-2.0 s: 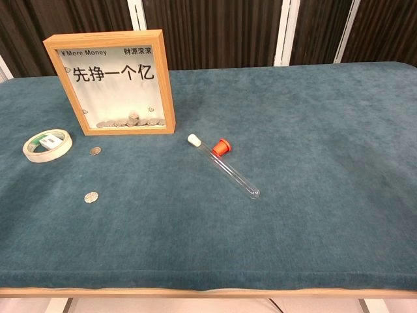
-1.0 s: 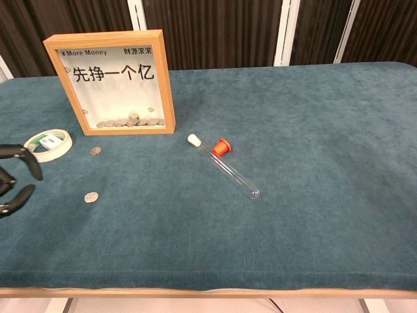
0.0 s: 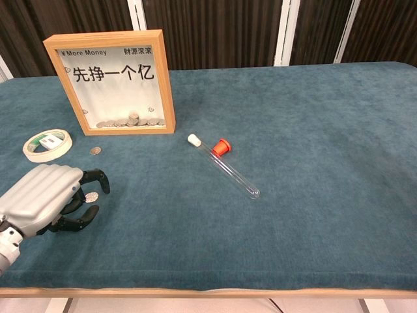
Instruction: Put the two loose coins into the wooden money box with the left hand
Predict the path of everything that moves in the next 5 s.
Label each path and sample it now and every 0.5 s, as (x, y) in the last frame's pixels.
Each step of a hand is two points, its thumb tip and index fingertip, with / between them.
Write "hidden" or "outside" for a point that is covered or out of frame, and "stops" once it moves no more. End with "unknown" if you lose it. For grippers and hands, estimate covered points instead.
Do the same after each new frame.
silver coin: (91, 197) (91, 197) (91, 197) (91, 197) (91, 197) (91, 196) (84, 197) (83, 198) (79, 183) (61, 108) (53, 25)
left robot hand: (97, 207)/(107, 192) (82, 205)/(92, 191) (80, 206)/(90, 194) (82, 205)/(92, 195) (85, 205)/(96, 196) (87, 203)/(96, 196) (85, 200)/(88, 196) (84, 200)/(86, 197) (79, 185)/(81, 180) (60, 109)/(62, 103) (52, 25)/(54, 19)

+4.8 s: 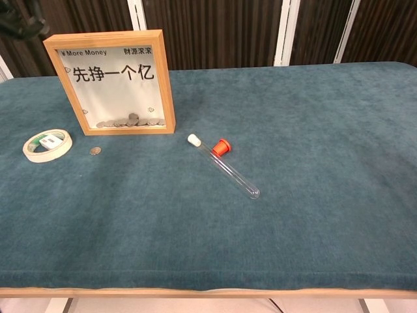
silver coin: (42, 27) (70, 21) (91, 17) (92, 25) (93, 31) (100, 50) (134, 118) stops
left robot hand: (41, 27)/(42, 21) (69, 21)/(70, 15) (91, 18)/(93, 12) (91, 27)/(94, 20) (91, 32)/(95, 25) (90, 33)/(94, 25) (80, 37)/(87, 22) (41, 84)/(56, 61) (34, 149)/(44, 131) (71, 162)/(77, 147) (84, 154)/(88, 143)

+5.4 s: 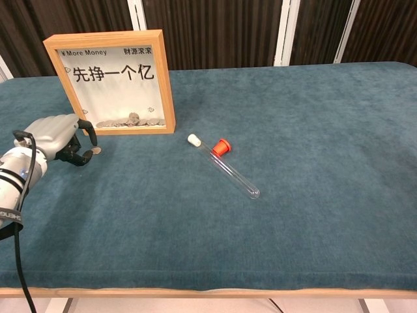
silver coin: (95, 151) (95, 151) (95, 151) (95, 151) (95, 151) (95, 150) (94, 149) (90, 147) (90, 143) (94, 118) (71, 39)
left robot hand: (91, 152)/(95, 145) (92, 152)/(96, 146) (96, 153)/(100, 147) (96, 153)/(100, 147) (95, 155)/(99, 148) (93, 155)/(97, 149) (91, 153)/(94, 148) (89, 150)/(91, 145) (91, 146)/(93, 141) (95, 121)/(97, 115) (71, 42)/(74, 35)

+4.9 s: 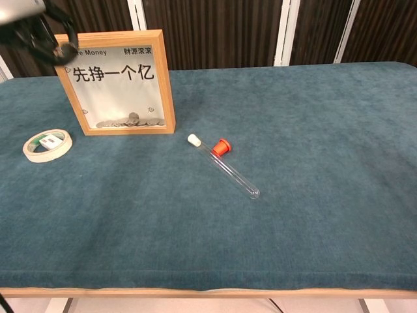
silver coin: (70, 49) (76, 1) (87, 14) (91, 22) (91, 25) (93, 28) (96, 28) (100, 29) (100, 29) (103, 29) (106, 28)
left robot hand: (70, 52)/(74, 44) (75, 2)/(78, 0) (86, 18)/(90, 9) (88, 26)/(94, 18) (89, 29)/(94, 20) (91, 32)/(95, 23) (94, 33)/(98, 23) (98, 35)/(102, 24) (98, 34)/(102, 23) (101, 34)/(106, 23) (103, 33)/(109, 23)

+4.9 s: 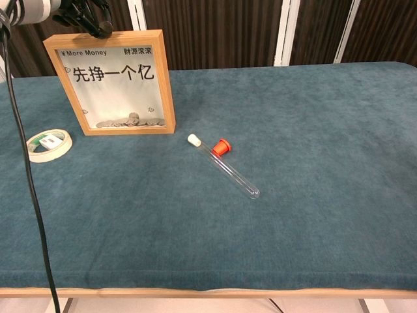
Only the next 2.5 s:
silver coin: (106, 28) (107, 25) (106, 28) (109, 47) (124, 121) (124, 121)
left robot hand: (103, 33)/(109, 23) (104, 31)/(110, 21) (103, 33)/(109, 24) (103, 34)/(110, 25) (99, 29)/(107, 21) (74, 13)/(73, 0)

